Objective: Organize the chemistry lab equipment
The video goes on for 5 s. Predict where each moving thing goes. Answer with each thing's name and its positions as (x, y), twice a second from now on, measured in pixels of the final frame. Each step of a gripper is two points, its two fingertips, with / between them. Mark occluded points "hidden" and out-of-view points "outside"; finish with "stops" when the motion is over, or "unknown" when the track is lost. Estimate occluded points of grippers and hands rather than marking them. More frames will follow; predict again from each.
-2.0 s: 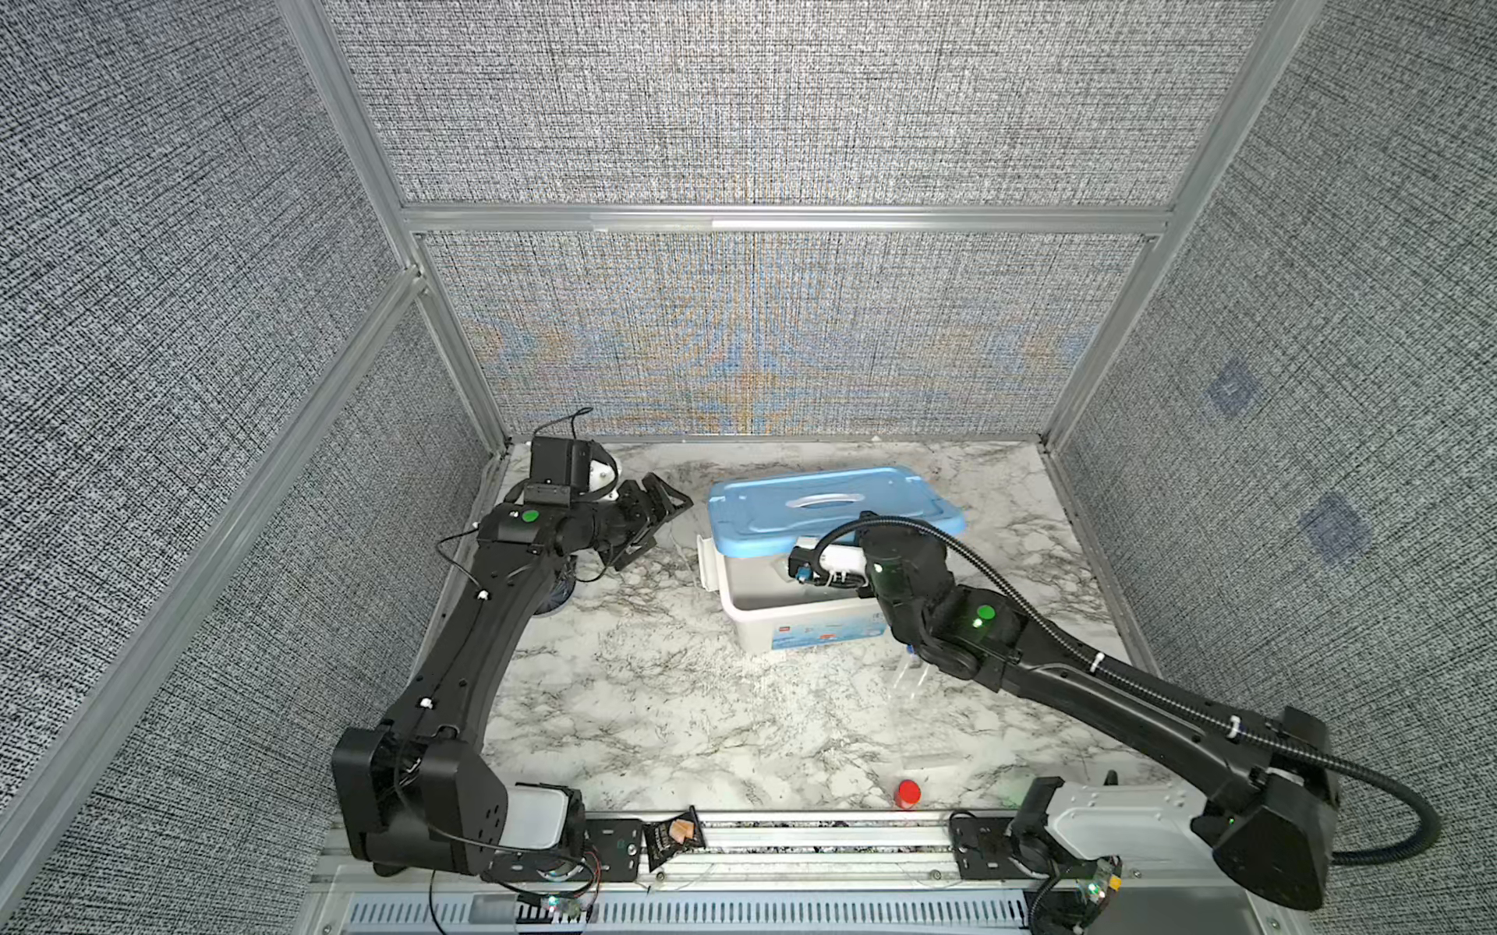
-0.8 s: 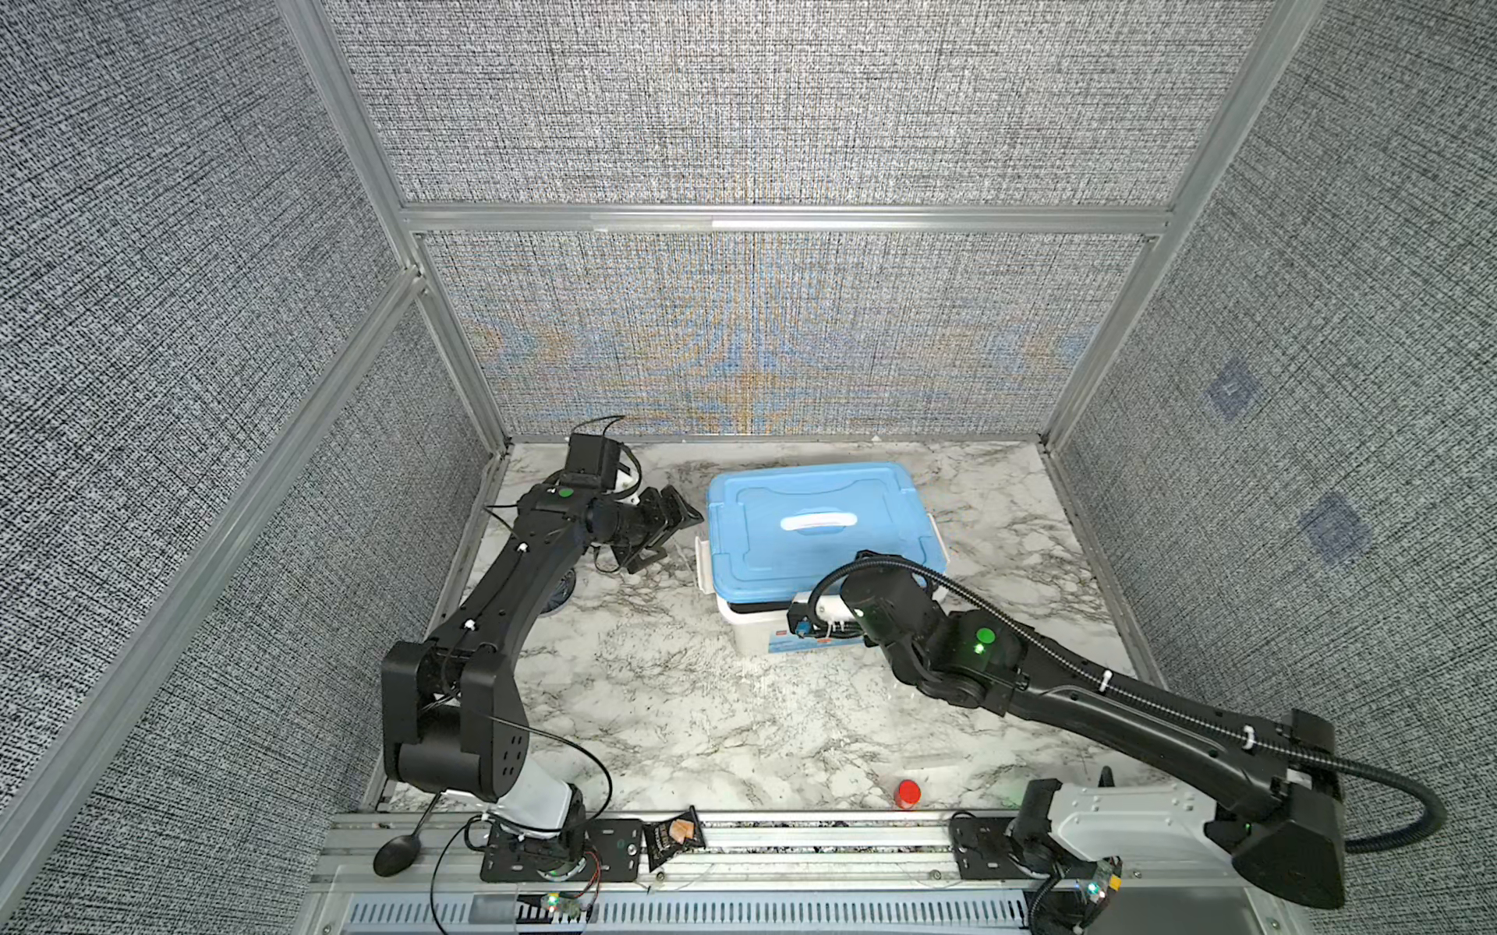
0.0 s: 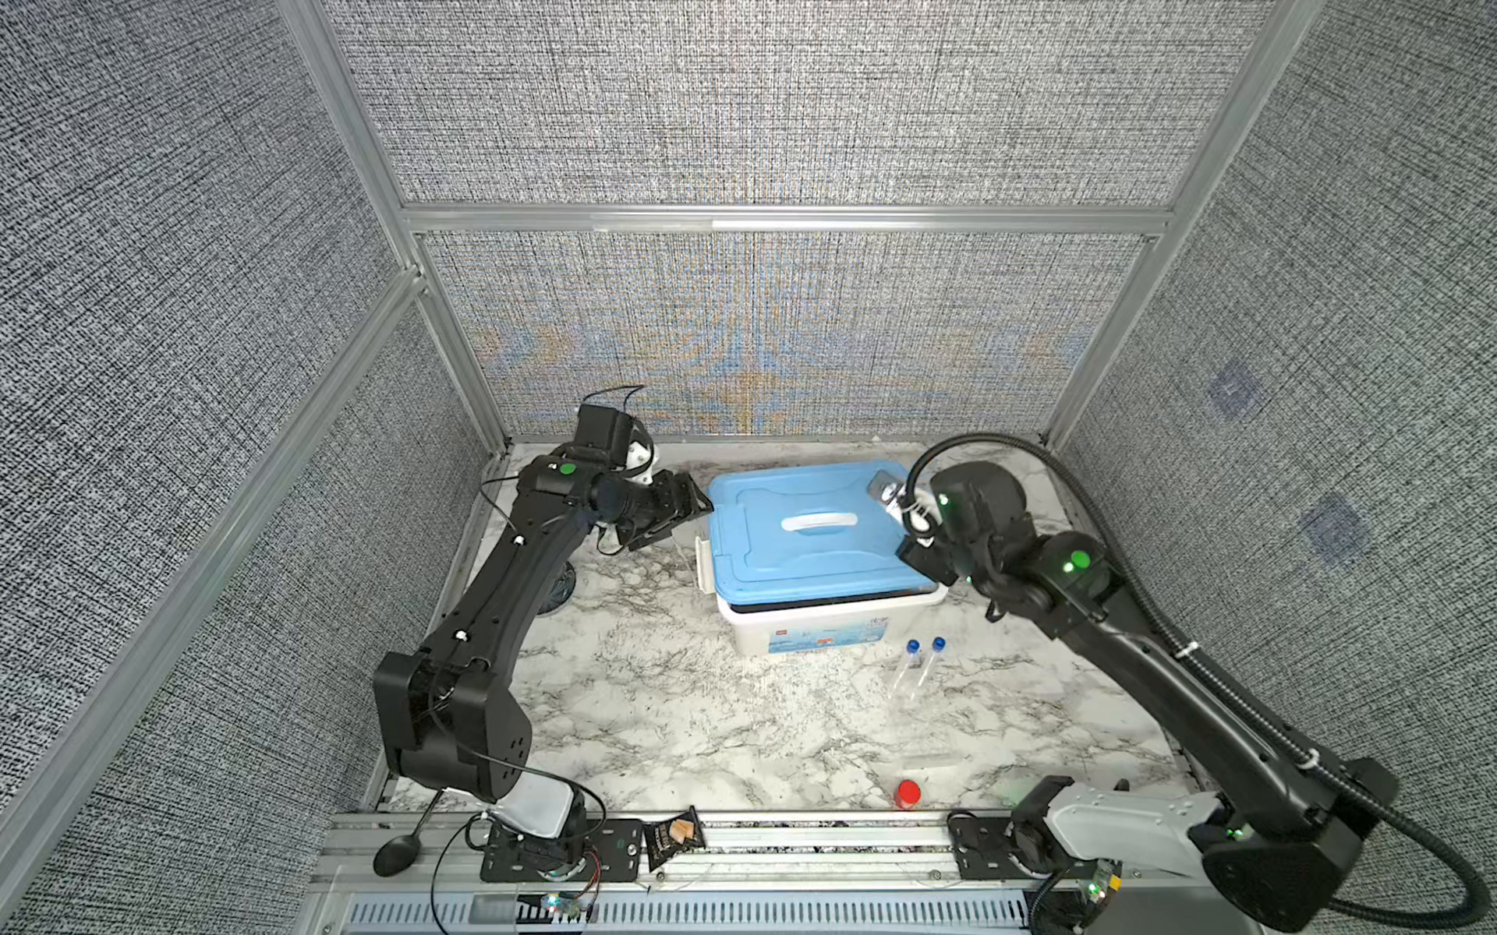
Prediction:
robot's left gripper: (672, 530)/(711, 508) (679, 566)/(725, 559) (688, 575)/(733, 568) (695, 577)/(739, 570) (696, 590)/(740, 581) (696, 602)/(738, 590) (691, 595)/(734, 583) (691, 609)/(733, 598) (683, 602)/(739, 589) (678, 594)/(729, 568) (709, 576)/(747, 554)
robot's right gripper: (908, 536)/(940, 495) (916, 559)/(962, 547) (917, 568)/(963, 559) (920, 559)/(966, 553) (922, 569)/(965, 562) (923, 577)/(959, 571) (925, 574)/(948, 572) (931, 585)/(952, 582) (924, 568)/(978, 571) (934, 530)/(964, 559) (921, 524)/(939, 552)

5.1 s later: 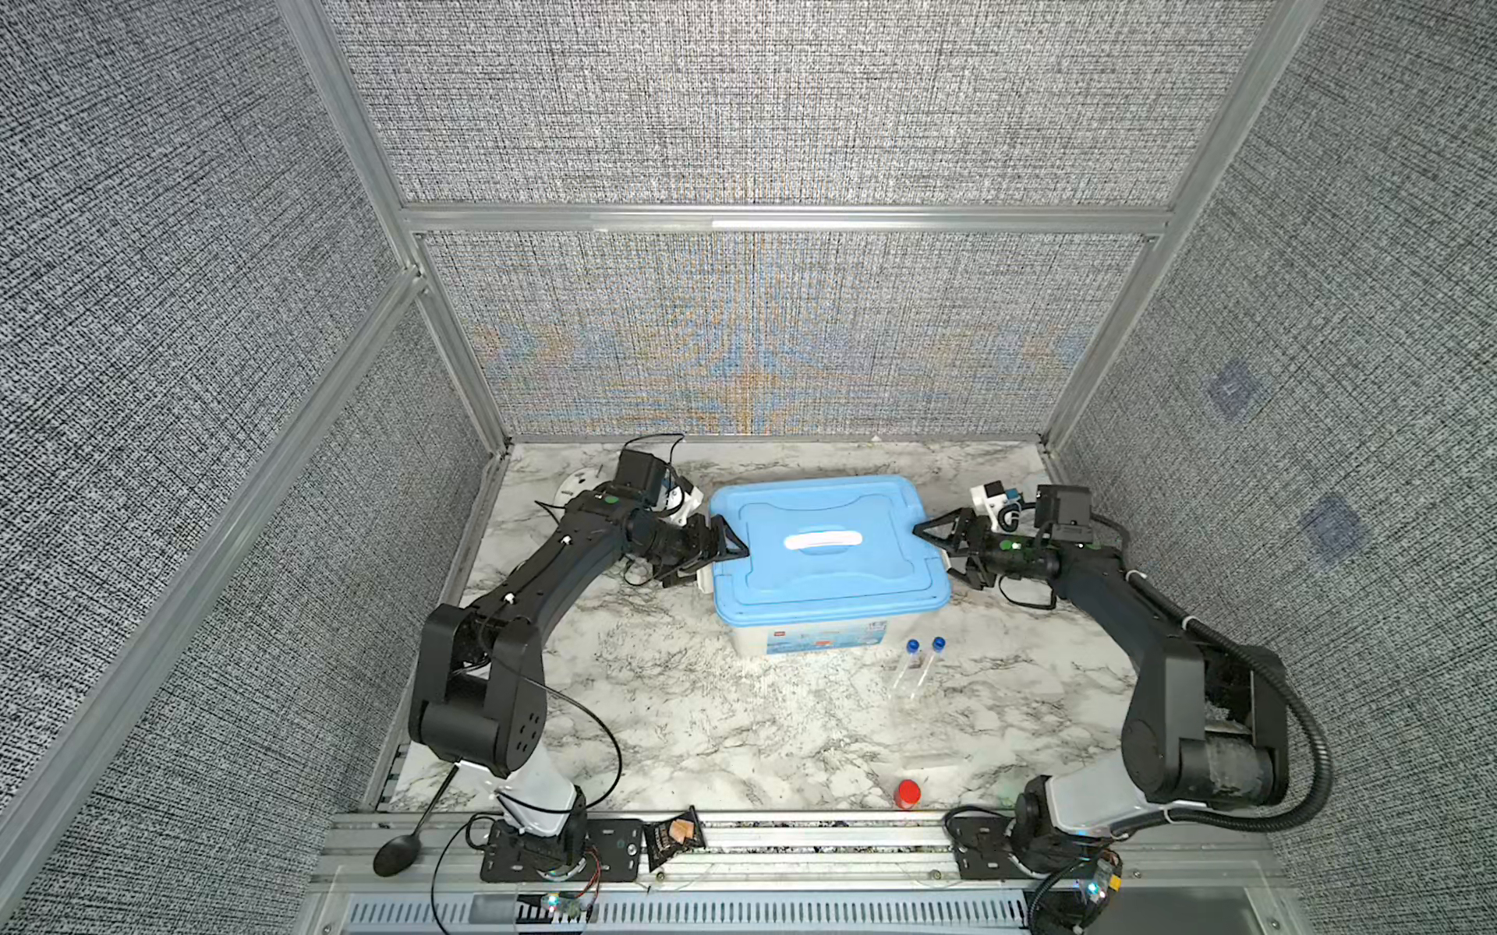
blue lid with white handle: (826, 549) (821, 545) (815, 550) (796, 554) (771, 555) (753, 556) stops
white plastic storage box: (826, 582) (821, 580) (815, 582) (796, 584) (772, 585) (755, 587) stops
robot's left gripper: (708, 573)/(746, 553) (703, 564)/(737, 550) (701, 561)/(736, 552) (683, 563)/(719, 557) (655, 561)/(690, 558) (634, 557)/(682, 552) (565, 522)/(636, 516) (471, 559)/(546, 537) (499, 603)/(560, 574) (530, 607)/(589, 592) (536, 589)/(593, 578)
robot's right gripper: (915, 530)/(930, 556) (911, 517)/(928, 535) (898, 541)/(924, 546) (877, 543)/(904, 541) (850, 546)/(878, 541) (830, 553)/(865, 545) (868, 524)/(930, 507) (1001, 527)/(1066, 542) (979, 581)/(1039, 592) (946, 574)/(1000, 577) (940, 568)/(994, 567)

